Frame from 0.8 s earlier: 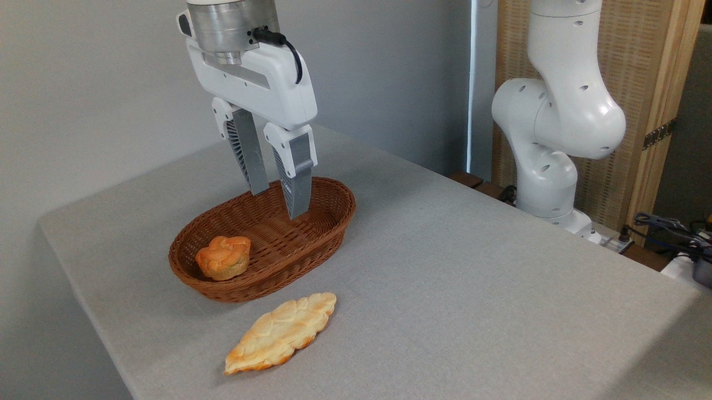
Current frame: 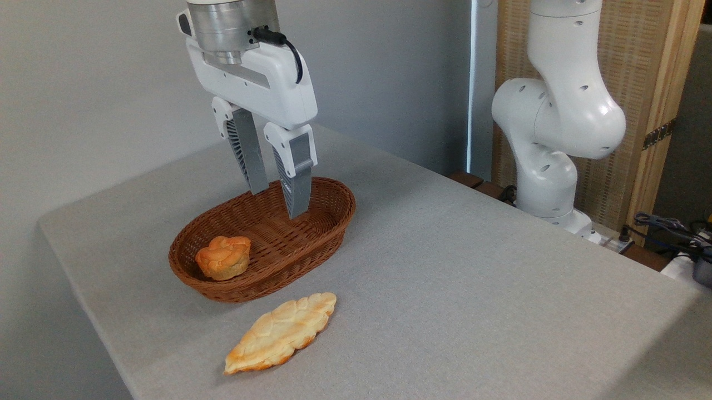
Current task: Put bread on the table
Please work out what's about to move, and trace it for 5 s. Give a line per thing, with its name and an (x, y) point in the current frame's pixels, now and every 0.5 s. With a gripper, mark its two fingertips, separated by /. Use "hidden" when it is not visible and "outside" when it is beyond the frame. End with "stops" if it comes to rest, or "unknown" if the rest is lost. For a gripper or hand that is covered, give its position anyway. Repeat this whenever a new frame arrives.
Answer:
round orange bread roll: (224, 258) (224, 258) (224, 258) (224, 258) (224, 259) (223, 259) (223, 258) (222, 256) (224, 246) (249, 232) (333, 236)
robot gripper: (298, 216)/(260, 191) (263, 228)/(235, 202) (228, 241)/(210, 213) (224, 250)/(209, 223) (227, 259)/(214, 232) (226, 264)/(214, 238) (224, 261)/(216, 244) (222, 256)/(216, 246) (223, 244)/(218, 236) (247, 227)/(242, 220) (330, 232)/(326, 224)

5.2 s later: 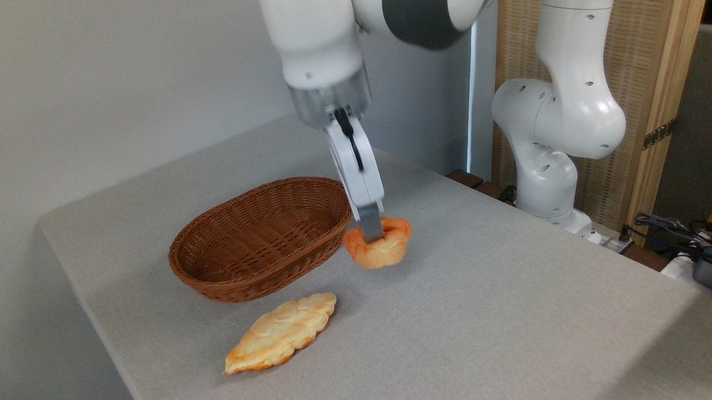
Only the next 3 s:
round orange bread roll: (378, 242) (397, 287) (411, 289) stops
robot gripper: (375, 239)/(372, 231) (386, 270)/(380, 251) (363, 252)/(354, 228) (316, 213)/(280, 184) (295, 214)/(257, 187) (293, 210)/(256, 184) (291, 207)/(256, 181)

